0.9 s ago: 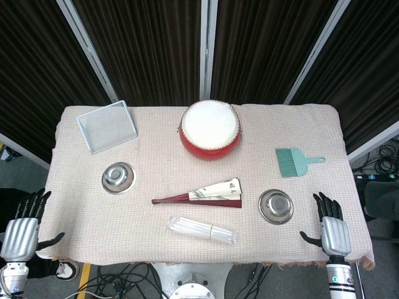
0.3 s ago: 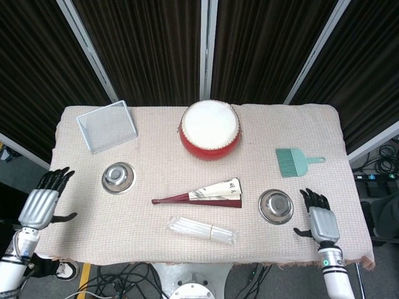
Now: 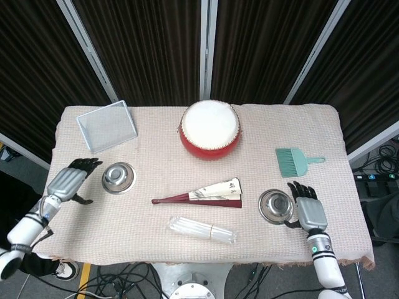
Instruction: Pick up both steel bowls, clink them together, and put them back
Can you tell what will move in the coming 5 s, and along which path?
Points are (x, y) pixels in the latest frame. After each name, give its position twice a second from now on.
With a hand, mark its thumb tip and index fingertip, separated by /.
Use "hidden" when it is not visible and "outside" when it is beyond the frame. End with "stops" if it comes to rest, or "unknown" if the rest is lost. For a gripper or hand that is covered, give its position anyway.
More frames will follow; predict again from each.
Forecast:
steel bowl: (118, 178) (118, 178) (118, 178) (119, 177) (125, 169) (137, 158) (155, 164) (167, 167) (166, 163) (171, 163) (171, 163)
steel bowl: (276, 206) (276, 206) (275, 206) (274, 201) (278, 196) (267, 164) (220, 165) (192, 166) (197, 163) (188, 164) (189, 164)
left robot hand: (92, 201)/(102, 162) (106, 189)/(120, 156) (112, 191)/(127, 163) (113, 189)/(126, 163) (118, 184)/(130, 155) (140, 178)/(138, 137) (161, 185)/(155, 144) (172, 188)/(167, 146) (172, 185)/(168, 143) (176, 184)/(172, 142) (176, 185)/(171, 142)
right robot hand: (285, 222)/(288, 183) (279, 224)/(279, 186) (277, 219)/(277, 187) (275, 215)/(274, 185) (277, 210)/(280, 181) (261, 184)/(277, 148) (216, 185)/(226, 148) (191, 186)/(196, 149) (198, 182)/(203, 146) (188, 183)/(193, 147) (189, 183)/(194, 147)

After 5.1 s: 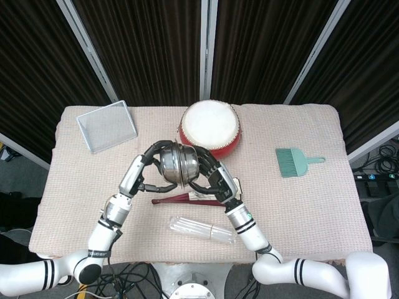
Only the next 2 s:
steel bowl: (171, 163) (122, 164) (113, 171) (116, 178) (119, 175)
steel bowl: (190, 164) (241, 179) (277, 205) (281, 209) (279, 209)
left robot hand: (176, 185)/(171, 143) (123, 183)/(121, 146) (105, 188)/(116, 156) (107, 191)/(122, 159) (104, 189)/(114, 151)
right robot hand: (190, 183)/(194, 147) (242, 197)/(250, 164) (277, 221)/(285, 191) (281, 223)/(288, 194) (284, 223)/(298, 184)

